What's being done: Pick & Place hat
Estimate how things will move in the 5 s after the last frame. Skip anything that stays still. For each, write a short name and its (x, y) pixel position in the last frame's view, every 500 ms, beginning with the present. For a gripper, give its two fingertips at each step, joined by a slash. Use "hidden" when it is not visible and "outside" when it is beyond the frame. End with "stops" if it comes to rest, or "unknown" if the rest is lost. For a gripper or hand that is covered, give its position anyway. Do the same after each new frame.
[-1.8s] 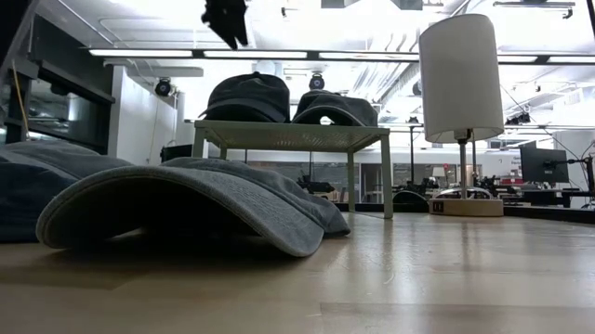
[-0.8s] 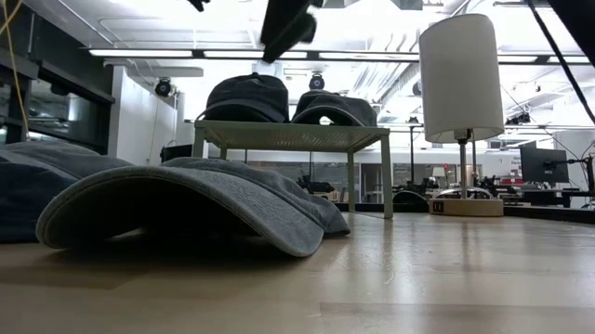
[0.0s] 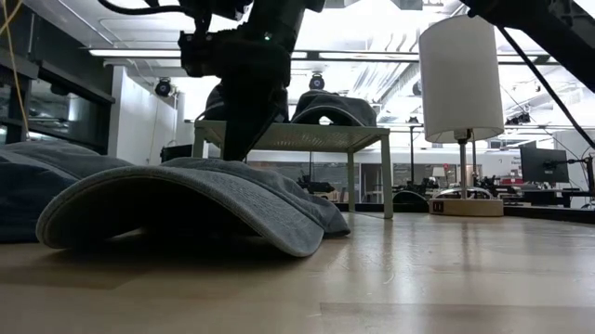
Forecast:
gray denim baseball cap: (193, 206) (193, 206) (207, 198) (240, 177) (274, 156) (312, 97) (330, 29) (331, 13) (332, 32) (332, 45) (331, 55)
robot's left gripper: (160, 12)/outside (160, 14)/(171, 3) (160, 13)/(171, 3) (161, 13)/(171, 4) (160, 13)/(171, 3) (164, 12)/(176, 0) (177, 6)/outside (182, 3)/outside (181, 4)/outside (185, 1)/outside (185, 1)/outside
robot's right gripper: (241, 157)/(242, 159) (245, 184)/(245, 182) (246, 210)/(245, 207) (248, 210)/(248, 210) (277, 145)/(277, 145) (322, 3)/(322, 5) outside outside outside outside (340, 6)/(340, 6)

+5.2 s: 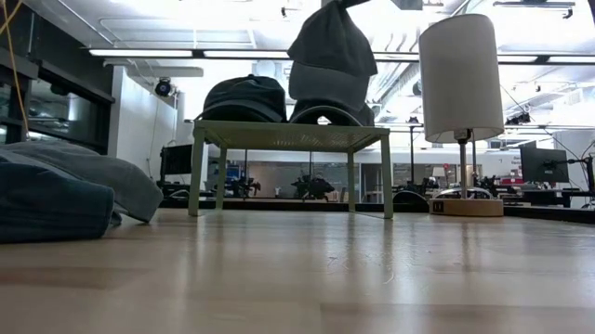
gray denim baseball cap: (331, 58) (332, 65) (332, 74) (331, 84) (329, 92) stops
robot's left gripper: (185, 1)/outside (185, 2)/outside (186, 1)/outside (187, 0)/outside (187, 0)/outside (187, 0)/outside (187, 0)/outside (186, 1)/outside (158, 15)/(173, 4) (128, 71)/(138, 61) (101, 121)/(115, 114)
robot's right gripper: (341, 7)/(340, 7) (343, 10)/(342, 11) (338, 23)/(337, 23) (334, 47)/(334, 47) (325, 72)/(325, 72) (323, 80)/(321, 80) (321, 78)/(319, 78) (323, 55)/(322, 53) (336, 4)/(336, 2) outside outside

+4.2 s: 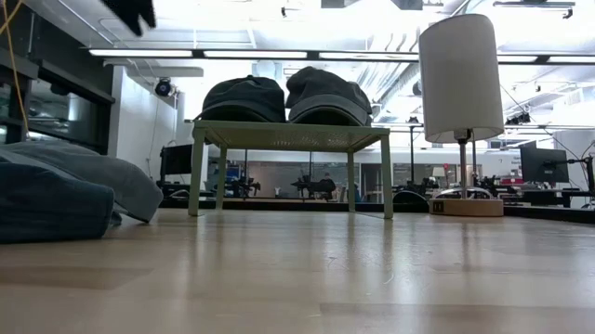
light gray baseball cap: (71, 182) (71, 182) (71, 182) (71, 182) (74, 171) (81, 147) (89, 119) (158, 53) (223, 30) (275, 25) (292, 17)
robot's left gripper: (145, 34)/(157, 26) (116, 99)/(122, 90) (87, 141)/(110, 135) (86, 161)/(120, 156) (78, 176)/(111, 176) (89, 174)/(93, 174) (113, 112)/(114, 111) (170, 23)/(170, 23) outside outside outside

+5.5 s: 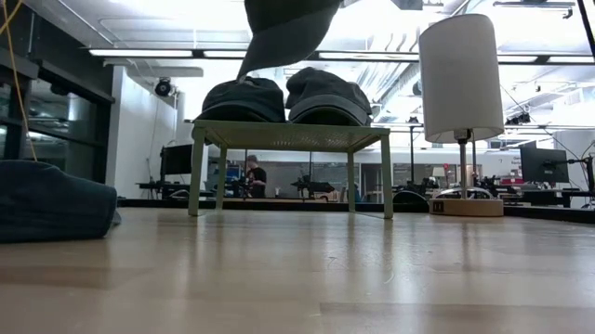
light gray baseball cap: (290, 18) (289, 18) (289, 18) (287, 18) (287, 18) (280, 13) (277, 3) (302, 3) (326, 3) (337, 11) (329, 32)

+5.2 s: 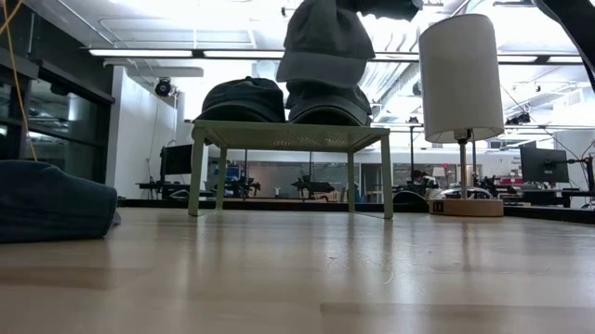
light gray baseball cap: (326, 40) (331, 55) (331, 71) (330, 78) (330, 85) stops
robot's left gripper: outside outside outside outside outside outside outside outside outside (128, 37)/(122, 22) (14, 119)/(28, 118)
robot's right gripper: outside (336, 1)/(335, 2) (329, 29)/(328, 30) (329, 56)/(329, 57) (329, 64)/(329, 65) (325, 76)/(325, 77) (322, 70)/(321, 74) (325, 46)/(324, 53) outside outside outside

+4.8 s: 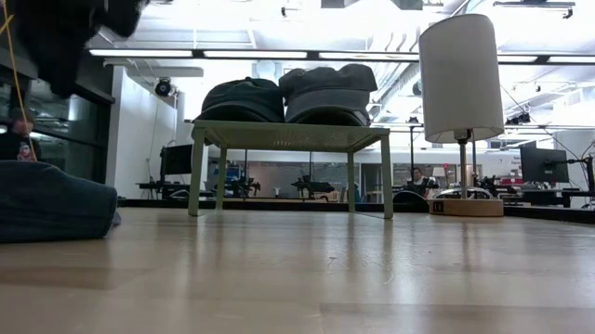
navy blue baseball cap: (41, 202) (41, 202) (41, 202) (49, 203) (53, 205) (57, 206) (131, 144) (232, 52) hidden hidden hidden
robot's left gripper: (74, 93)/(78, 88) outside outside outside outside outside (12, 167)/(14, 166) outside outside outside outside

